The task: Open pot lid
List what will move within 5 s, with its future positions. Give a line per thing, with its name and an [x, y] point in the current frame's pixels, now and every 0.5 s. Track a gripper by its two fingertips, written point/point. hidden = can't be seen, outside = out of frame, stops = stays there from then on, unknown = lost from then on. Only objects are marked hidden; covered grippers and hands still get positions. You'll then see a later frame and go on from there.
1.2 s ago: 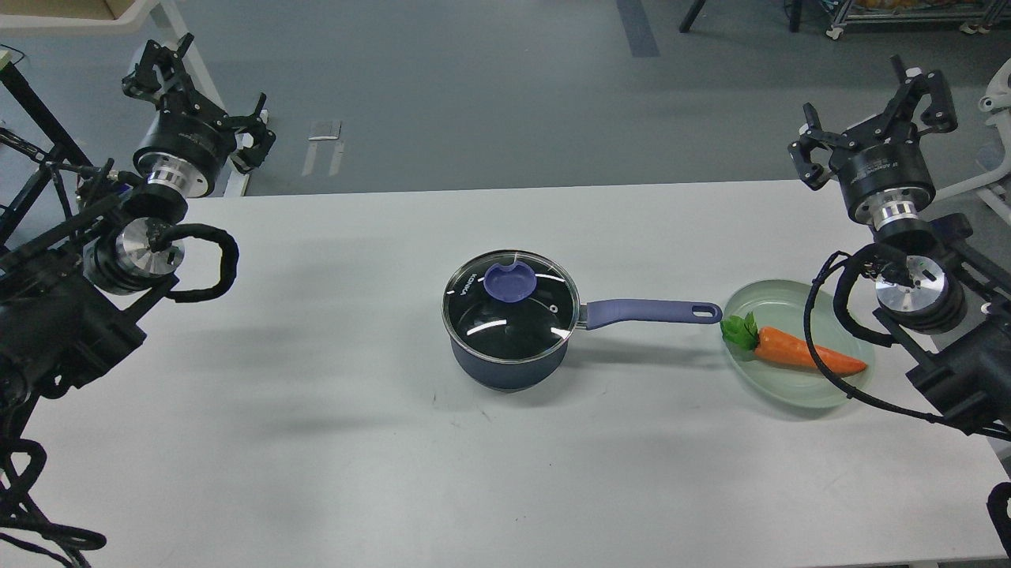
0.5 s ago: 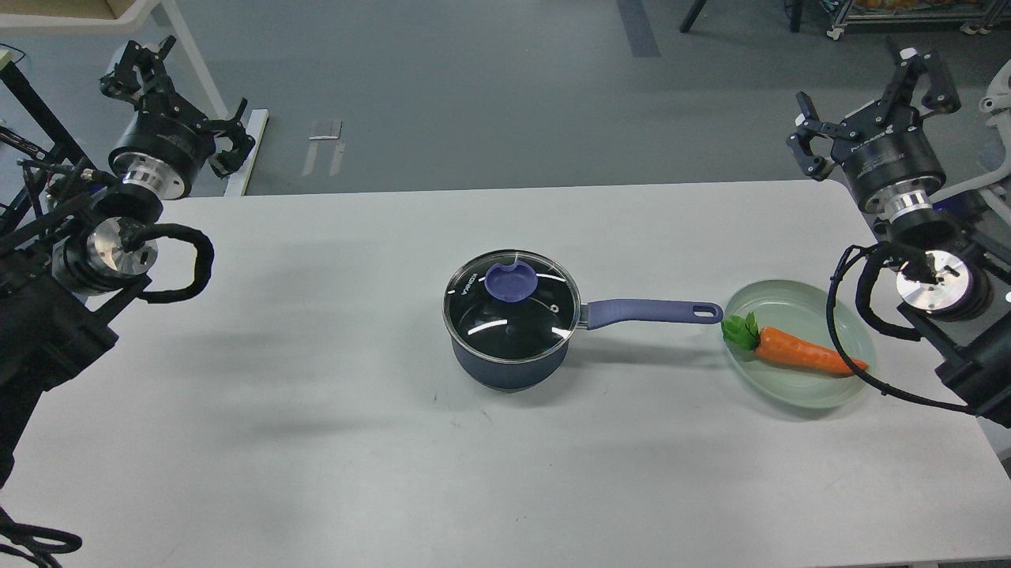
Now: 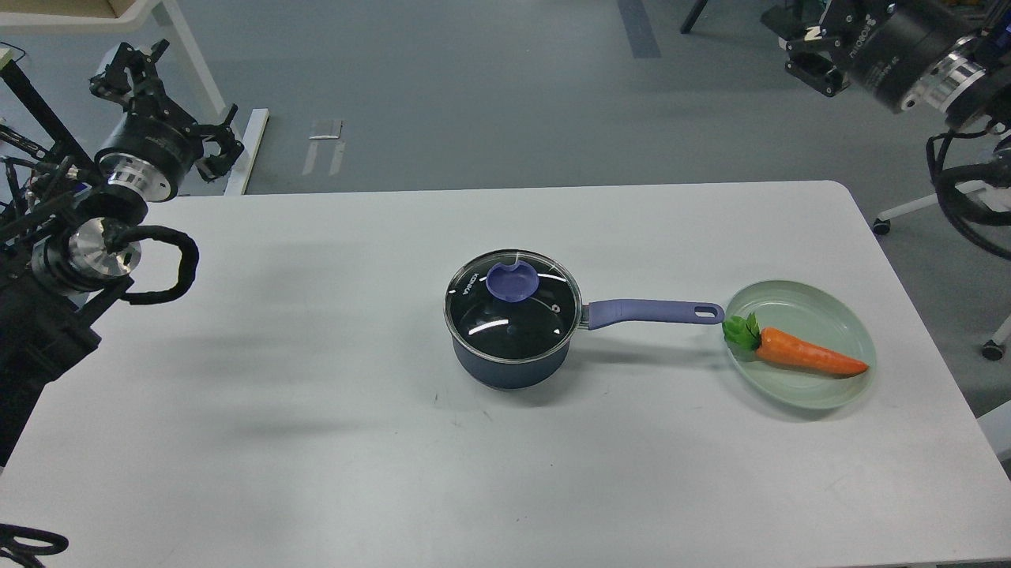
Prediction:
robot's left gripper: [158, 45]/[223, 103] [121, 32]/[191, 93] [118, 31]/[188, 93] [128, 32]/[195, 95] [114, 27]/[183, 90] [103, 25]/[173, 89] [121, 22]/[183, 90] outside/[269, 45] [437, 85]/[401, 107] [519, 262]/[478, 223] [529, 305]/[494, 258]
robot's right gripper: outside/[758, 9] [607, 173]/[652, 144] [659, 301]/[691, 254] [655, 338]/[682, 292] [643, 346]/[662, 306] [645, 342]/[656, 316] [644, 340]/[652, 322] [644, 340]/[651, 325] [645, 356]/[651, 342] stops

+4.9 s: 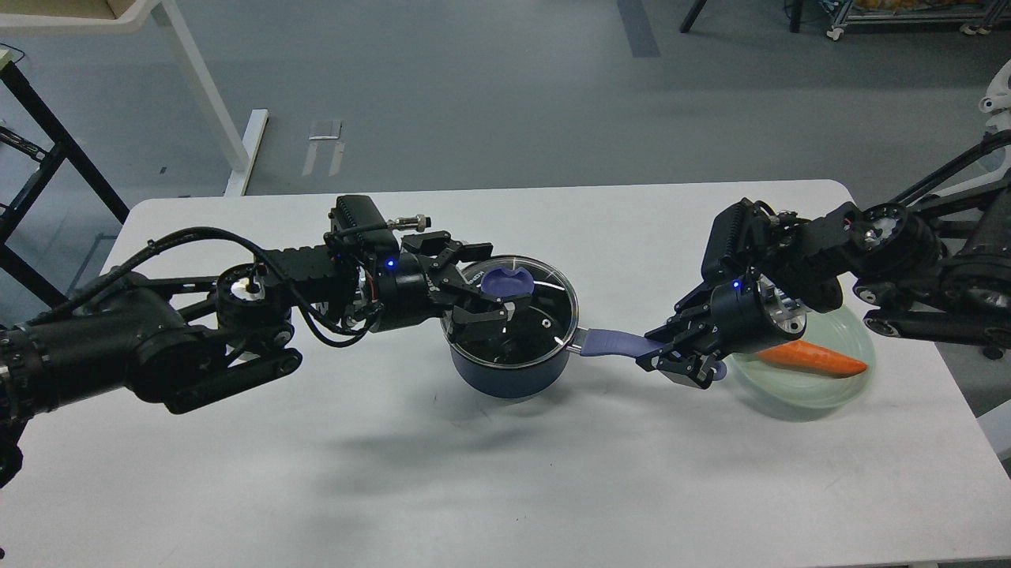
glass lid with purple knob: [510, 309] [510, 312] [510, 313] [510, 315] [502, 306] [429, 254] [269, 325] [252, 352] stops
robot's left gripper: [527, 299]/[491, 253] [521, 302]/[486, 256] [524, 318]/[492, 272] [519, 309]/[501, 284] [515, 305]/[502, 285] [414, 219]/[399, 204] [266, 309]/[249, 298] [252, 342]/[232, 330] [260, 345]/[216, 319] [220, 195]/[172, 204] [185, 60]/[194, 119]
robot's right gripper: [644, 363]/[649, 347] [646, 366]/[651, 350] [646, 367]/[651, 351] [646, 366]/[651, 350] [645, 366]/[650, 350] [647, 365]/[652, 349] [647, 367]/[652, 351] [647, 366]/[652, 350] [646, 376]/[660, 331] [651, 245]/[691, 215] [801, 22]/[801, 78]

